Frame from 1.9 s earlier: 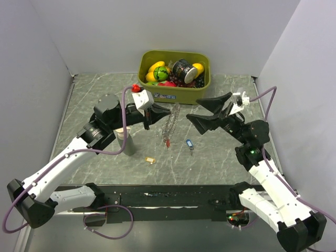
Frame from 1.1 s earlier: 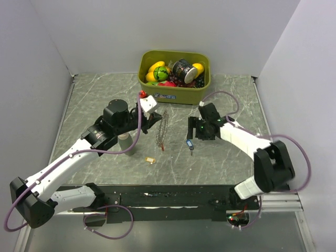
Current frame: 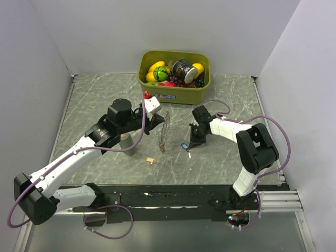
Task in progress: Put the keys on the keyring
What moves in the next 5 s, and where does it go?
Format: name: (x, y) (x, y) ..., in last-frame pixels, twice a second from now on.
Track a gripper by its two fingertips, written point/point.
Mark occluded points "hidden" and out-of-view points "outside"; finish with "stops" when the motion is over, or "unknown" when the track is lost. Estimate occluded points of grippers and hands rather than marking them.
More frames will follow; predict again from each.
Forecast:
large metal keyring disc: (164, 131) (164, 131) (164, 132) (166, 136) (165, 139) (165, 140) (165, 139) (164, 141) (164, 141) (166, 140) (168, 138)
key with blue tag: (186, 149) (186, 140) (182, 136) (173, 136) (172, 134) (172, 133) (172, 133) (169, 133) (169, 133) stops
key with red tag: (163, 150) (162, 150) (163, 151) (163, 154) (162, 155) (161, 156) (161, 156) (162, 156) (162, 157) (171, 156) (176, 154)
robot's left gripper: (164, 120)/(164, 120) (164, 120)/(164, 120) (163, 121)/(163, 121) (166, 126)/(166, 126) (166, 129)/(166, 129) (166, 129)/(166, 129) stops
robot's right gripper: (190, 147)/(190, 147) (190, 142)/(190, 142) (184, 129)/(184, 129) (173, 128)/(173, 128) (171, 126)/(171, 126) stops

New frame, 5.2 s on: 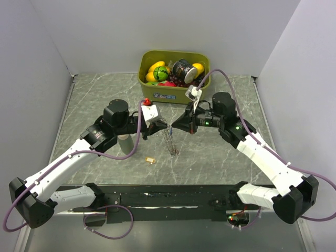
large metal keyring disc: (169, 137) (167, 139) (166, 139) (168, 139) (166, 139) (165, 143) (166, 145) stops
key with blue tag: (171, 131) (171, 132) (171, 132) (170, 133) (169, 134) (167, 137) (168, 139) (169, 142) stops
key with red tag: (177, 153) (170, 158) (169, 158) (169, 157) (169, 157) (172, 160) (170, 163) (168, 167) (168, 167) (168, 167) (165, 167)
robot's left gripper: (167, 126)/(167, 126) (168, 128)/(168, 128) (168, 128)/(168, 128) (168, 128)/(168, 128) (167, 127)/(167, 127) (167, 129)/(167, 129) (167, 131)/(167, 131) (167, 136)/(167, 136) stops
robot's right gripper: (171, 125)/(171, 125) (171, 125)/(171, 125) (170, 126)/(170, 126) (170, 125)/(170, 125) (170, 126)/(170, 126) (170, 128)/(170, 128) (171, 135)/(174, 122) (171, 140)/(171, 129) (170, 138)/(169, 133) (169, 136)/(169, 136) (169, 136)/(169, 136)

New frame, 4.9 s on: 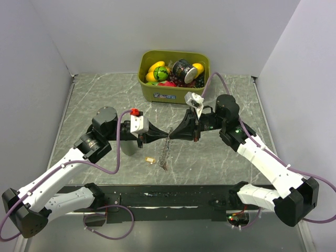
robot's right gripper: (169, 136)/(169, 136) (168, 136)/(168, 131) (168, 135)/(168, 135) (168, 134)/(168, 134) (169, 133)/(169, 133) (169, 133)/(169, 133) (169, 133)/(170, 127) (171, 126)/(177, 112) (189, 108)/(203, 107) (186, 103)/(198, 102) (184, 102)/(196, 101)

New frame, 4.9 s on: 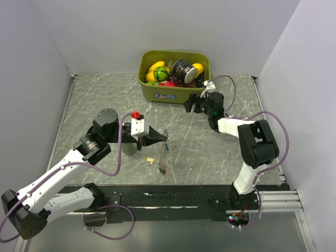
large metal keyring disc: (164, 151) (164, 151) (164, 150) (164, 150) (165, 151) (165, 150) (165, 150) (163, 152) (165, 186) (165, 195) (165, 195)
key with blue tag: (166, 148) (166, 148) (166, 148) (166, 148) (167, 149) (167, 149) (167, 149) (166, 149) (180, 198) (184, 212) (184, 212)
key with red tag: (164, 172) (164, 171) (165, 171) (165, 170) (166, 171) (166, 171) (166, 171) (165, 170) (161, 194) (160, 201) (160, 201)
robot's left gripper: (167, 139)/(167, 139) (166, 139)/(166, 139) (166, 139)/(166, 139) (167, 140)/(167, 140) (167, 140)/(167, 140) (167, 140)/(167, 140) (167, 140)/(167, 140) (167, 140)/(167, 140) (167, 138)/(167, 138) (163, 134)/(168, 150) (148, 145)/(160, 148)
robot's right gripper: (184, 103)/(196, 101) (183, 104)/(196, 102) (179, 99)/(190, 91) (173, 123)/(176, 112) (169, 138)/(171, 128) (169, 140)/(170, 127) (169, 143)/(171, 126) (166, 141)/(166, 132) (166, 134)/(166, 134) (170, 148)/(174, 142) (179, 164)/(191, 158)

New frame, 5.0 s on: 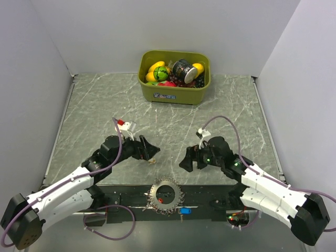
robot's left gripper: (147, 145)/(159, 149) (144, 162)/(158, 162) (153, 167)/(167, 172) (179, 181)/(189, 192) (182, 189)/(187, 195) (181, 193)/(187, 199) (183, 195)/(184, 195) (183, 193)/(183, 193) (185, 189)/(185, 189) (182, 187)/(189, 195) (176, 183)/(182, 189)
robot's right gripper: (179, 165)/(192, 159) (181, 180)/(191, 178) (182, 184)/(193, 184) (193, 174)/(204, 178) (195, 171)/(205, 176) (194, 169)/(204, 173) (193, 169)/(203, 173) (192, 169)/(203, 173) (191, 169)/(201, 172) (190, 169)/(201, 172) (187, 177)/(194, 177)

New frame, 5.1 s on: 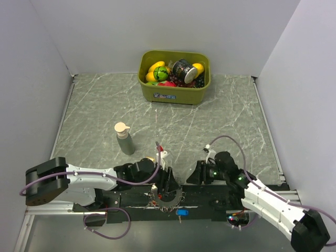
large metal keyring disc: (166, 194) (166, 194) (166, 194) (166, 193) (166, 192) (164, 190) (167, 187) (170, 179) (173, 171) stops
key with blue tag: (182, 214) (182, 214) (182, 214) (180, 213) (179, 212) (176, 206) (174, 198) (172, 191) (169, 187) (173, 185) (174, 180)
key with red tag: (156, 200) (156, 200) (156, 200) (156, 199) (156, 199) (159, 203) (164, 201) (169, 194) (172, 188) (173, 187) (166, 182)
robot's left gripper: (175, 182)/(181, 188) (176, 182)/(182, 187) (176, 181)/(182, 186) (175, 180)/(181, 185) (175, 178)/(181, 183) (175, 175)/(180, 181) (173, 169)/(178, 176) (170, 160)/(175, 168) (169, 157)/(173, 163) (173, 155)/(175, 160) (175, 158)/(176, 160)
robot's right gripper: (186, 181)/(192, 181) (184, 193)/(190, 191) (183, 193)/(186, 191) (179, 195)/(182, 193) (181, 192)/(181, 192) (178, 182)/(178, 182) (176, 175)/(176, 175) (175, 169)/(175, 169) (175, 159)/(175, 159) stops

